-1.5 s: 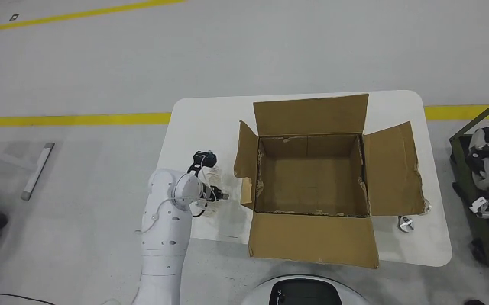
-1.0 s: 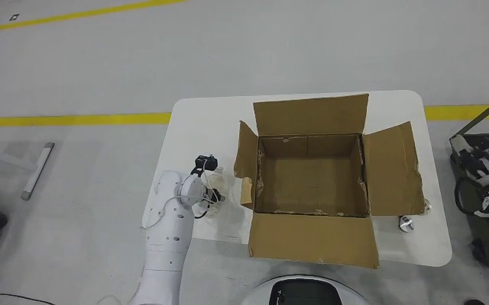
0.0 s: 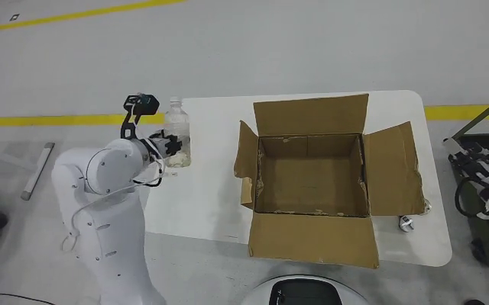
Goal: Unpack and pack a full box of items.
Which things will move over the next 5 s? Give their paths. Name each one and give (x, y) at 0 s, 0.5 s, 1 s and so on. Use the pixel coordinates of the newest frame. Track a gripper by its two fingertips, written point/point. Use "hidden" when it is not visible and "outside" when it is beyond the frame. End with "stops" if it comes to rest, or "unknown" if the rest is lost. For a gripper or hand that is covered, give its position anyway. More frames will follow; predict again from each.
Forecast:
clear plastic bottle: (176, 134) (214, 143) (252, 152) (290, 161) (293, 166) (296, 172) (291, 177) (280, 184) stops
robot's left gripper: (170, 139)/(189, 140) (241, 126)/(259, 132) (281, 162)/(297, 166) (284, 164)/(300, 169) (303, 174)/(322, 175) (286, 175)/(306, 177) (278, 183)/(297, 185) (270, 183)/(302, 186) (274, 172)/(319, 178) (251, 147)/(299, 153) (209, 148)/(254, 147)
robot's right gripper: (443, 139)/(459, 148) (458, 134)/(477, 144) (456, 136)/outside (455, 136)/outside (455, 136)/outside (455, 136)/outside (455, 136)/outside (454, 137)/outside (459, 152)/outside (436, 204)/outside (423, 214)/(478, 216)

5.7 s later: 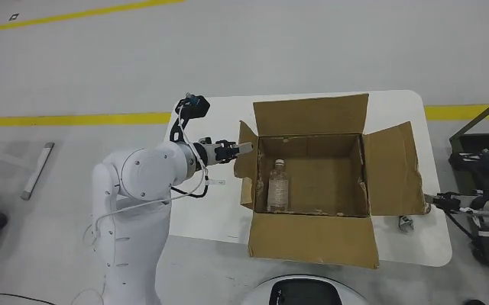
round metal flange: (422, 207) (422, 207) (422, 207) hidden hidden hidden hidden hidden (423, 150) (379, 135) (326, 170)
robot's right gripper: (418, 197)/(477, 201) (415, 193)/(471, 201) (411, 198)/(449, 203) (409, 202)/(453, 205) (415, 205)/(442, 207) (414, 207)/(441, 209) (413, 204)/(435, 206) (422, 200)/(429, 201) (438, 136)/(445, 137) (370, 132)/(376, 130) (322, 173)/(327, 170)

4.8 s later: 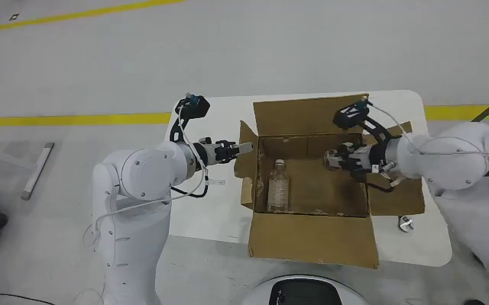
round metal flange: (333, 159) (316, 184) (309, 194) stops
robot's right gripper: (331, 161)/(335, 158) (314, 188)/(318, 185) (307, 196)/(312, 192) (307, 195)/(312, 191) (301, 197)/(316, 187) (358, 138)/(381, 131) (458, 146)/outside (407, 191)/(435, 192) (394, 198)/(419, 199) (389, 198)/(412, 198) (392, 198)/(412, 197)

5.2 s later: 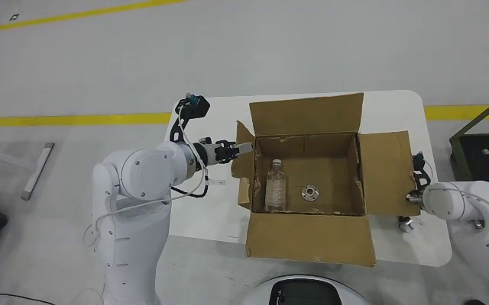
green-handled adjustable wrench: (402, 208) (402, 208) (402, 208) (406, 201) (428, 165) (440, 123) (354, 156) (314, 174) (300, 181) (298, 186) (299, 188)
robot's right gripper: (392, 199)/(411, 199) (389, 200)/(407, 199) (391, 202)/(407, 201) (397, 200)/(401, 200) (438, 154)/(443, 155) (441, 110)/(444, 110) (342, 145)/(345, 145) (308, 169)/(311, 169) (296, 175)/(299, 175) (287, 176)/(300, 177) (295, 152)/(300, 152)

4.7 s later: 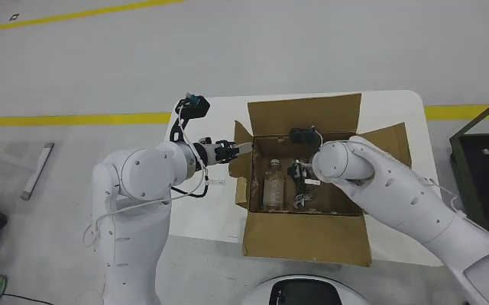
brown cardboard box: (309, 178) (309, 178) (309, 178) (308, 178) (307, 178) (306, 178) (306, 178) (306, 178) (306, 178) (306, 184) (306, 189)
robot's left gripper: (209, 148)/(254, 147) (209, 148)/(254, 147) (209, 148)/(254, 147) (209, 148)/(254, 147) (209, 148)/(254, 147) (209, 148)/(254, 147) (193, 146)/(238, 142) (220, 156)/(230, 155) (262, 168)/(263, 168) (276, 184)/(277, 184) (242, 177)/(277, 183)
robot's right gripper: (285, 175)/(294, 176) (336, 129)/(336, 129) (436, 120)/(436, 120) (371, 147)/(371, 147) (337, 169)/(337, 169) (384, 112)/(384, 112) (393, 104)/(393, 104) (383, 82)/(383, 82) (354, 86)/(354, 86) (342, 100)/(342, 101) (339, 124)/(339, 124)

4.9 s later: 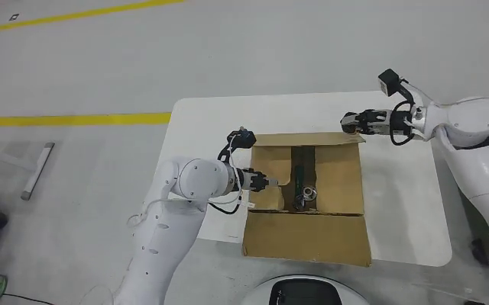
brown cardboard box: (306, 189) (306, 189) (306, 189) (306, 189) (306, 189) (306, 189) (307, 187) (308, 183) (308, 180) stops
robot's left gripper: (250, 178)/(279, 183) (224, 181)/(264, 183) (218, 177)/(258, 190) (211, 168)/(247, 194) (203, 175)/(234, 212) (221, 206)/(243, 251) (224, 182)/(251, 228) (235, 155)/(266, 199) (231, 154)/(264, 190) (226, 152)/(260, 187) (203, 160)/(244, 188)
robot's right gripper: (340, 122)/(340, 122) (334, 141)/(334, 141) (330, 147)/(330, 147) (329, 149)/(329, 149) (328, 152)/(328, 152) (325, 155)/(325, 155) (322, 156)/(323, 156) (324, 135)/(324, 135) (314, 162)/(314, 162) (313, 167)/(313, 167) (311, 168)/(311, 168)

